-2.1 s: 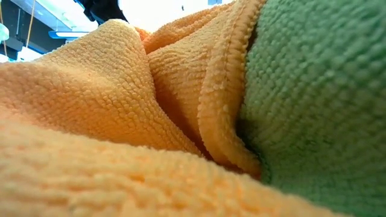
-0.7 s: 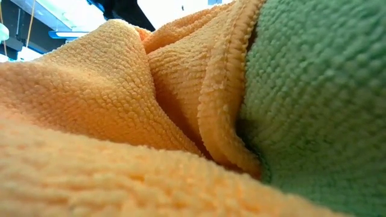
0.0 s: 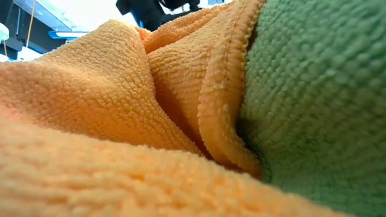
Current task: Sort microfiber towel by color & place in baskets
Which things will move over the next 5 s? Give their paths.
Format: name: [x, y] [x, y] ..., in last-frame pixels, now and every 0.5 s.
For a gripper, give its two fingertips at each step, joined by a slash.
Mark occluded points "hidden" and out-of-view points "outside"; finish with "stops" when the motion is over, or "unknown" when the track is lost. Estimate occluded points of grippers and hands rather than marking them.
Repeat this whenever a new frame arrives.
left gripper: [169, 78]/[148, 78] [176, 93]/[163, 93] [178, 99]/[172, 99] [179, 80]/[175, 80] outside outside outside outside outside outside outside

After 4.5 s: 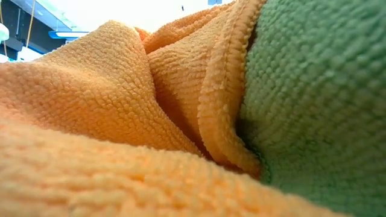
left gripper: outside outside outside outside outside [82, 11]/[77, 13] [93, 22]/[87, 24] [105, 37]/[96, 40] outside outside outside
right gripper: outside outside outside outside outside outside outside outside outside [116, 85]/[133, 85] [127, 79]/[135, 79]

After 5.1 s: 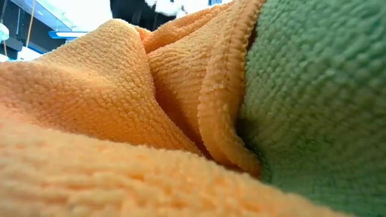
right gripper: [130, 78]/[136, 78] outside outside outside outside outside [84, 63]/[100, 63] [81, 66]/[98, 66] [83, 66]/[99, 66] [85, 64]/[100, 64] [86, 62]/[102, 62]

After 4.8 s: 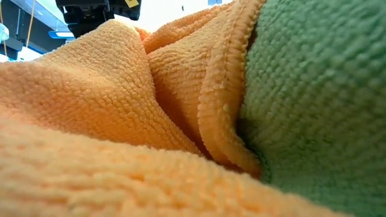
orange microfiber towel: [136, 124] [136, 124] [136, 124] [136, 124] [136, 124] [136, 124] [136, 124] [136, 124] [136, 124] [136, 124] [134, 132]
green microfiber towel: [320, 102] [320, 102] [320, 102] [320, 102] [320, 102] [320, 102] [320, 102] [320, 102] [320, 102] [320, 102] [307, 97]
left gripper: outside outside outside outside outside outside outside outside outside [186, 37]/[147, 38] [173, 72]/[146, 72]
right gripper: [86, 63]/[101, 63] [87, 61]/[102, 61] [89, 58]/[104, 58] [90, 56]/[105, 56] [94, 53]/[109, 53] [110, 43]/[123, 43] outside outside outside outside outside

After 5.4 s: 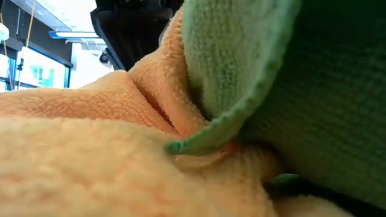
orange microfiber towel: [133, 142] [128, 92] [124, 43] [95, 9] [20, 21] hidden hidden hidden hidden hidden hidden
green microfiber towel: [293, 90] [242, 109] [192, 127] [152, 141] stops
right gripper: outside outside outside [294, 31]/[297, 34] [278, 34]/[282, 37] [264, 37]/[268, 40] [258, 35]/[261, 38] [256, 31]/[259, 35] [252, 26]/[255, 31] [242, 18]/[245, 23] [232, 11]/[235, 15]

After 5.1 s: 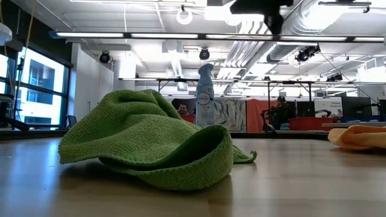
green microfiber towel: [152, 141] [152, 141] [152, 141] [166, 140] [180, 138] [219, 73] hidden hidden hidden hidden hidden
left gripper: outside outside outside outside outside outside outside [171, 6]/[159, 7] [192, 9]/[150, 6] [195, 1]/[155, 4] [193, 0]/[155, 4]
right gripper: [230, 9]/[233, 14] [196, 37]/[200, 41] [162, 66]/[168, 69] [172, 84]/[179, 86] [183, 101]/[190, 103] outside outside outside outside outside outside

